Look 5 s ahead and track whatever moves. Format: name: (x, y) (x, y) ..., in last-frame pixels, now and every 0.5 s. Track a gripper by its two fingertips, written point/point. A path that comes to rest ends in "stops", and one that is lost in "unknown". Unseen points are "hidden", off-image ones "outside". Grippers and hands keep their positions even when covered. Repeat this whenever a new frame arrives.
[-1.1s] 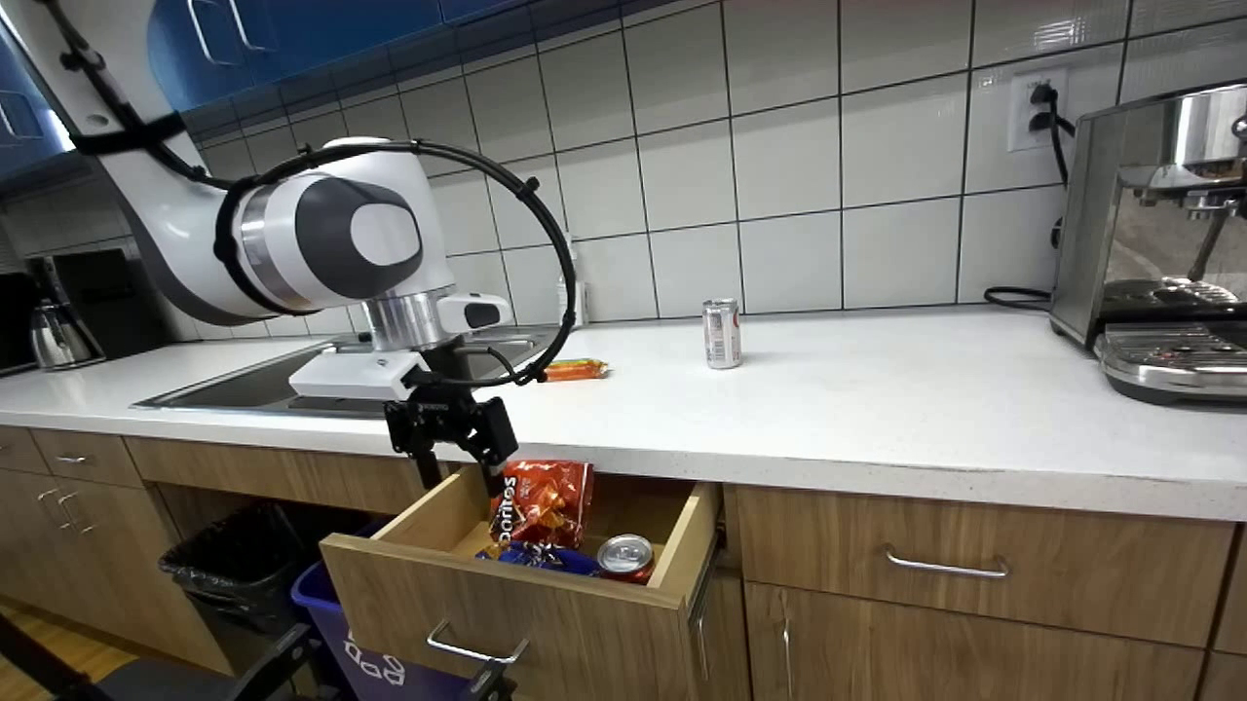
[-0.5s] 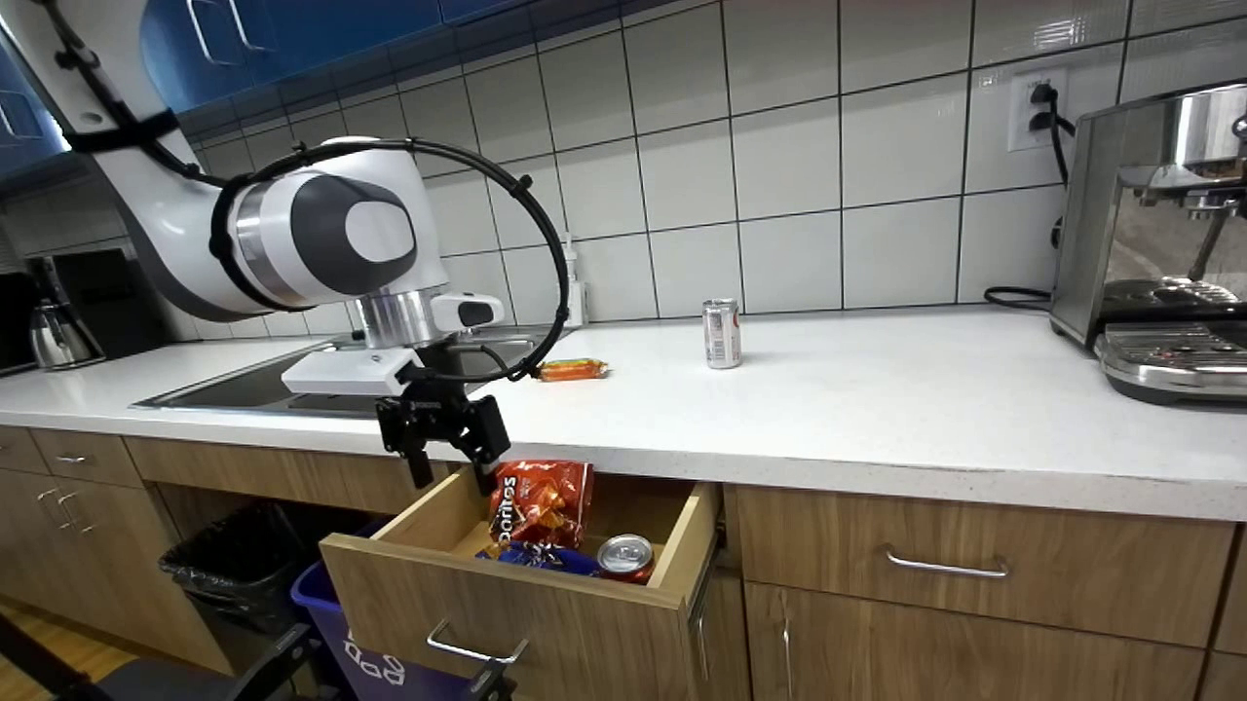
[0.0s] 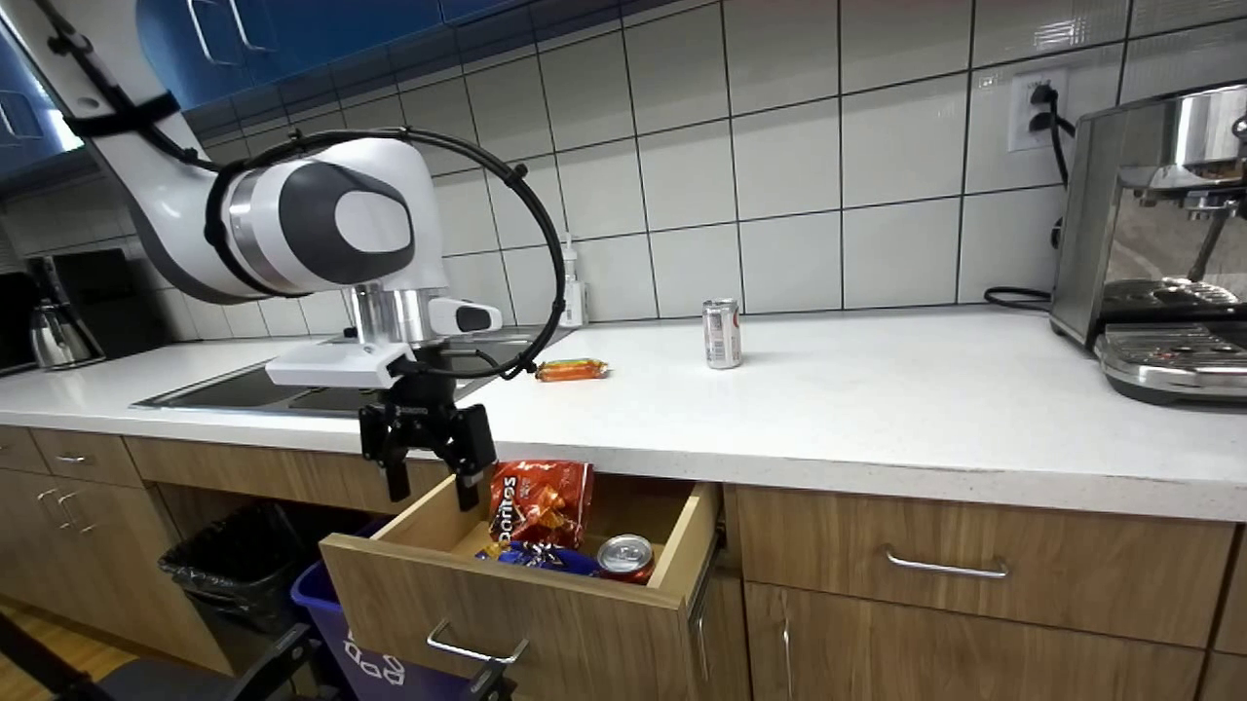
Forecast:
wooden drawer with metal handle: (530, 580) (530, 580) (530, 580) (530, 580) (530, 580) (530, 580) (533, 577) (536, 575) (539, 572) (544, 564) (551, 557)
red Doritos chip bag: (540, 506) (540, 506) (540, 506) (540, 506) (540, 506) (540, 506) (542, 503) (544, 501) (547, 498) (559, 495) (574, 496)
red soda can: (627, 573) (627, 573) (627, 573) (627, 573) (627, 573) (628, 572) (629, 568) (631, 564) (634, 559) (640, 549) (645, 540)
blue snack packet: (542, 563) (542, 563) (542, 563) (542, 563) (542, 563) (542, 562) (546, 559) (550, 555) (554, 550) (563, 541) hidden
gripper: (470, 505)/(403, 499) (452, 521)/(380, 515) (457, 537)/(381, 533) (457, 570)/(379, 565) (473, 596)/(392, 593) (498, 614)/(418, 612) (518, 622)/(442, 617) (524, 616)/(450, 610) (525, 604)/(453, 599) (534, 594)/(464, 589) (547, 585)/(478, 581)

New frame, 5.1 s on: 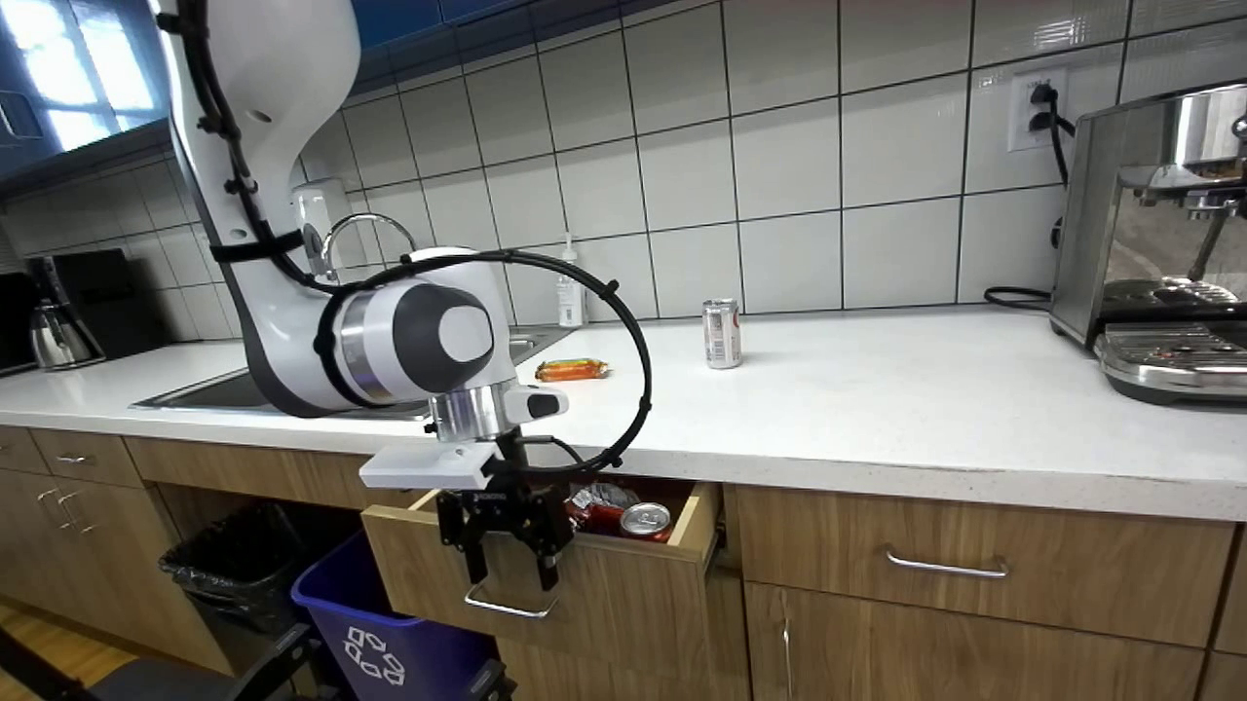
wooden drawer with metal handle: (553, 555) (559, 548) (564, 542) (569, 537) (577, 531) stops
red Doritos chip bag: (579, 497) (586, 491) (593, 485) (599, 481) hidden hidden hidden hidden hidden hidden hidden
red soda can: (647, 537) (653, 527) (658, 519) (663, 511) (667, 502) stops
gripper: (548, 584)/(480, 580) (560, 571)/(494, 568) (567, 562)/(502, 561) (576, 551)/(512, 550) (585, 538)/(523, 538) (591, 527)/(530, 529) (580, 517)/(519, 519) (567, 475)/(506, 481) (561, 422)/(500, 432) (550, 379)/(490, 391) (546, 348)/(486, 361)

